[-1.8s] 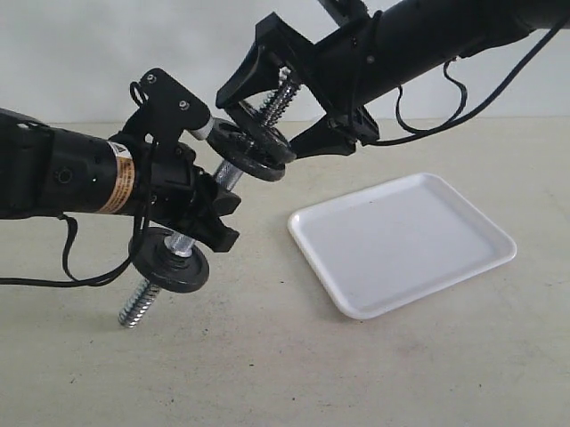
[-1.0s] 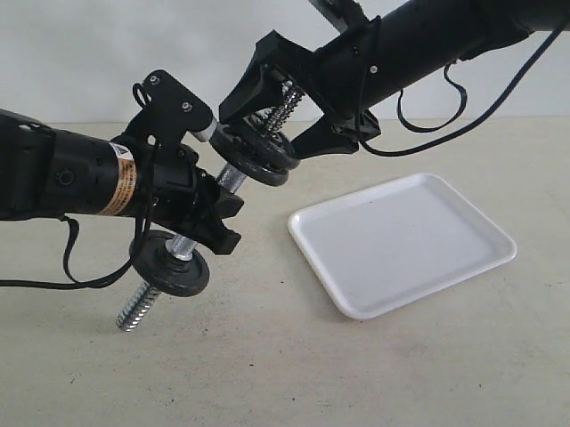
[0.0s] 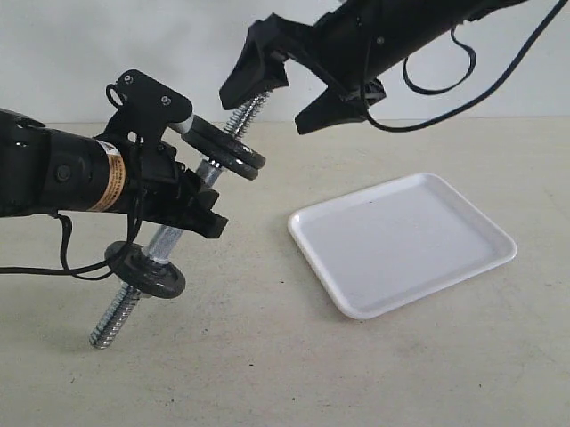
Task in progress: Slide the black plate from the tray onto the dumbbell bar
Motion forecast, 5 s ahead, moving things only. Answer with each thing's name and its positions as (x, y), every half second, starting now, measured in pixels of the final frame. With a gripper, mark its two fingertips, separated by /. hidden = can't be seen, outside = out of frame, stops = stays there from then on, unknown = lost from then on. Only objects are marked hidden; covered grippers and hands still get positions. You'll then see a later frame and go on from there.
black weight plate: (228, 142) (225, 147) (220, 157) (209, 175) (202, 183) (202, 232) (203, 230) (225, 234) (243, 225) (238, 214) (227, 210)
chrome dumbbell bar with plates: (183, 211) (180, 213) (173, 223) (160, 241) (152, 250) (145, 286) (153, 286) (181, 295) (220, 286) (243, 276) (244, 271)
robot's left gripper: (195, 175)/(212, 186) (190, 180)/(207, 191) (188, 182)/(206, 193) (167, 213)/(185, 224) (165, 217)/(183, 227) (162, 254)/(179, 264) (165, 257)/(184, 265) (194, 265)/(213, 268) (239, 271)/(256, 263) (236, 257)/(250, 245) (232, 254)/(245, 239)
robot's right gripper: (228, 100)/(296, 126) (319, 136)/(352, 127) (364, 135)/(365, 135) (379, 239)/(379, 238) (376, 243)/(376, 243) (374, 241)/(374, 241) (370, 239)/(371, 239) (383, 278)/(383, 278) (386, 277)/(386, 277) (385, 271)/(385, 271) (385, 271)/(385, 271)

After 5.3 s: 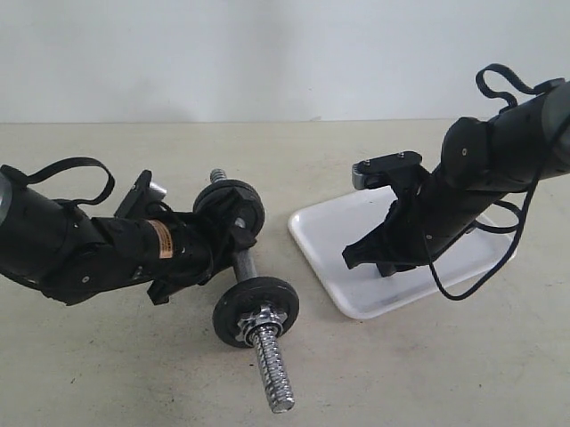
robot's left gripper: (234, 254)/(247, 239) (237, 255)/(252, 238) (230, 264)/(263, 227) (222, 273)/(260, 241) (222, 258)/(262, 228) (190, 210)/(239, 196) (264, 83)/(267, 85) outside outside outside outside
robot's right gripper: (385, 271)/(385, 271) (384, 267)/(384, 267) (384, 265)/(384, 265) (382, 259)/(382, 259) (382, 257)/(382, 257) (380, 209)/(380, 209) outside outside outside outside outside

